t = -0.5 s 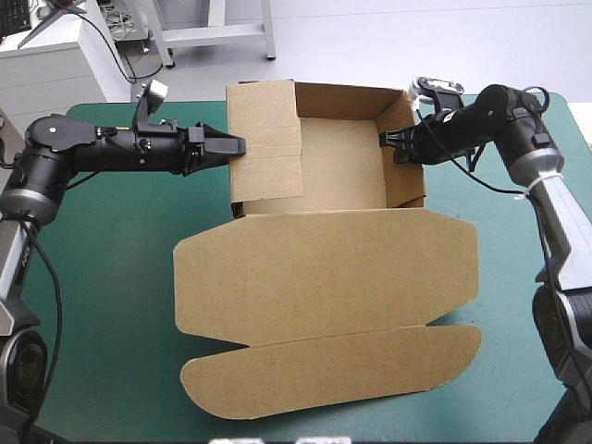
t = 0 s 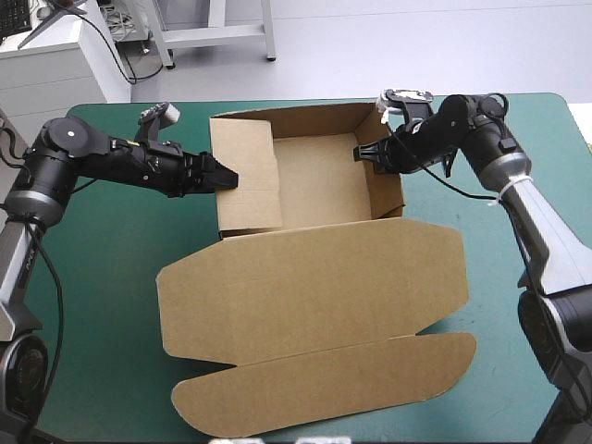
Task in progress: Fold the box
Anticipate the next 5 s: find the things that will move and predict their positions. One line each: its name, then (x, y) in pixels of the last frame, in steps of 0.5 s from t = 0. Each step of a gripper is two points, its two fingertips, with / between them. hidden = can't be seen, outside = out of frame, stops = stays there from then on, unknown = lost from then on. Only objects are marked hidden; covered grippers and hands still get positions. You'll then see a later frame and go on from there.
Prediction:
brown cardboard box: (313, 269) (312, 279) (311, 288) (310, 298) stops
left gripper: (237, 184)/(237, 177) (236, 199)/(233, 192) (236, 214)/(229, 207) (235, 228)/(225, 223) (245, 227)/(231, 222) (250, 209)/(229, 205) (246, 164)/(212, 163) (208, 119)/(174, 117) (133, 153)/(95, 151) (119, 270)/(80, 266) (129, 338)/(89, 334)
right gripper: (376, 171)/(388, 169) (379, 187)/(390, 185) (381, 204)/(392, 201) (383, 220)/(393, 217) (384, 218)/(398, 216) (385, 205)/(406, 202) (386, 172)/(418, 169) (390, 153)/(427, 148) (394, 176)/(428, 172) (380, 205)/(412, 201) (379, 213)/(401, 209)

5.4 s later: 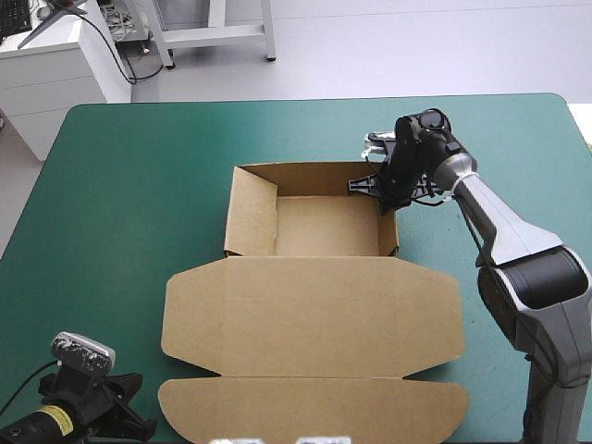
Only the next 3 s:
brown cardboard box: (313, 301) (435, 274) (514, 259) (521, 260) stops
left gripper: (140, 379)/(99, 376) (151, 383)/(109, 380) (157, 386)/(116, 383) stops
right gripper: (382, 214)/(394, 211) outside outside outside outside (536, 301)/(575, 298) (505, 365)/(547, 365)

